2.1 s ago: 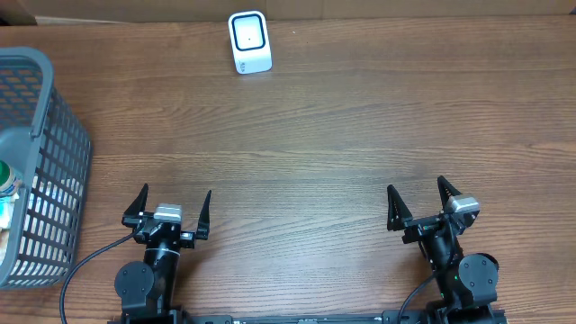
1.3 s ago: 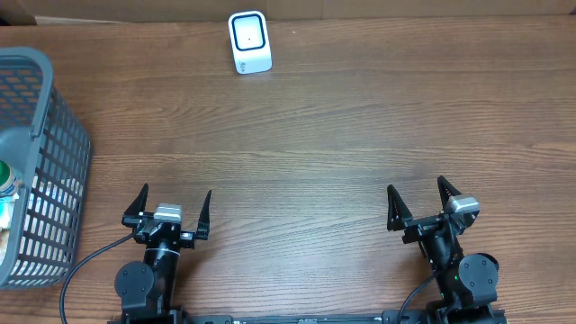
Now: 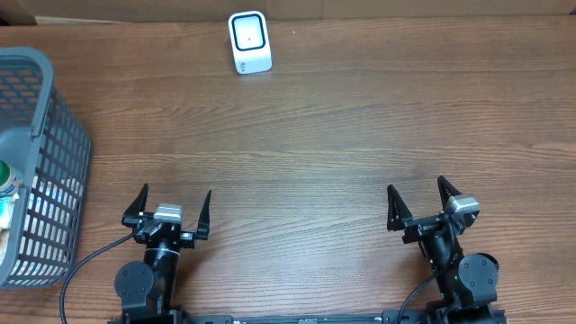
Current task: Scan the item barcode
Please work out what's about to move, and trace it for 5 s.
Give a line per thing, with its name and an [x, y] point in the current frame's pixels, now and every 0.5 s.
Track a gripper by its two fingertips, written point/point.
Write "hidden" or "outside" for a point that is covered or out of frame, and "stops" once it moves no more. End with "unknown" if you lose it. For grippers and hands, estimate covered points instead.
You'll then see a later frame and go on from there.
robot's left gripper: [150, 186]/[200, 192] [150, 186]/[200, 192] [133, 171]/[189, 177] [132, 124]/[188, 128] [130, 99]/[184, 96] [3, 106]/[60, 71] outside outside outside outside outside/[5, 214]

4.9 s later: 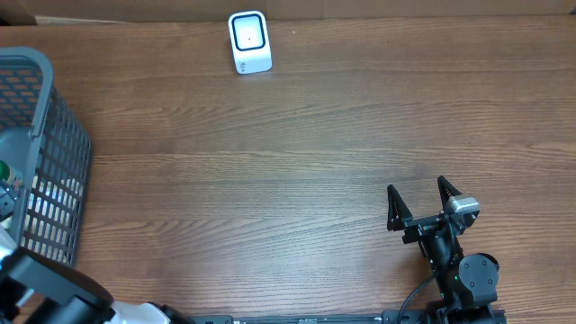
robot's left gripper: outside/[3, 209] outside outside outside/[1, 230] outside/[3, 198] outside/[2, 202] outside outside outside [6, 232]/[23, 212] [17, 223]/[18, 222]

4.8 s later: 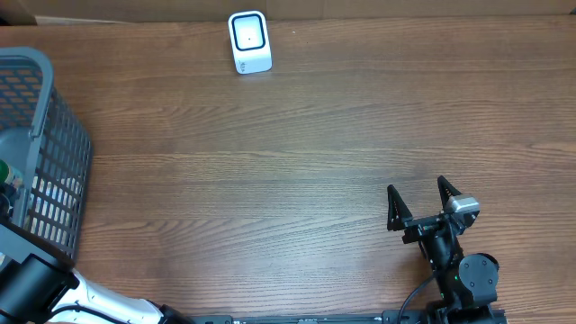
teal tissue pack: hidden hidden [74, 91] [154, 105] [237, 141] [258, 157] [274, 160] [294, 167] stops
robot's left gripper: [17, 223]/[17, 222] outside [14, 117]/[15, 116] [176, 112]/[177, 111] [245, 159]/[246, 159] [256, 164]/[258, 164] [277, 165]/[284, 165] [260, 151]/[302, 150] [153, 79]/[208, 68] outside/[20, 95] outside

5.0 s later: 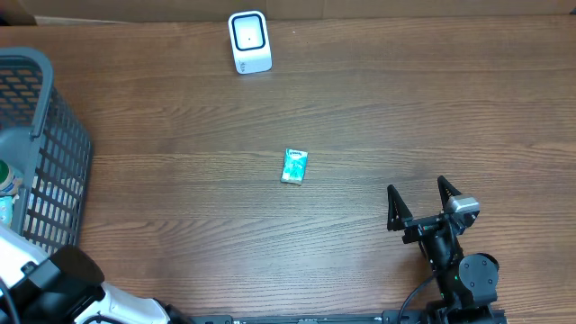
robot's left gripper: outside outside outside/[1, 225] outside outside outside outside outside outside outside [84, 106]/[84, 106]

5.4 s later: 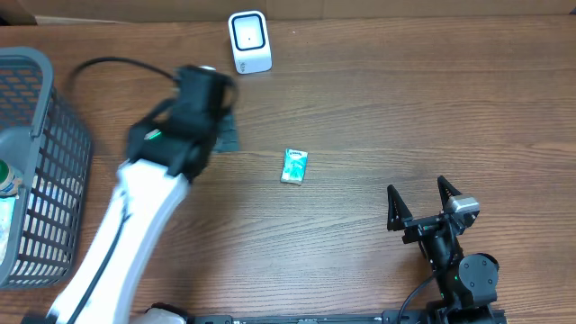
robot's left gripper: [214, 127]/[214, 127] [267, 163]/[267, 163] [247, 158]/[285, 158] [128, 102]/[180, 81] outside/[19, 136] outside/[12, 174] outside/[17, 207] outside outside/[5, 215] outside outside

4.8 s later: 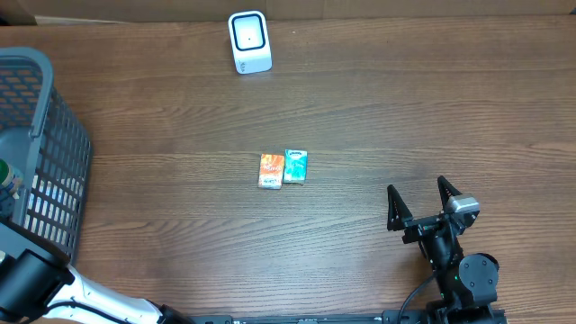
robot's left gripper: outside outside outside outside/[6, 215] [14, 201]/[48, 187] [30, 204]/[66, 188] [48, 194]/[62, 188] [51, 197]/[60, 191] [16, 175]/[18, 174] [30, 196]/[41, 185] [39, 205]/[51, 190]

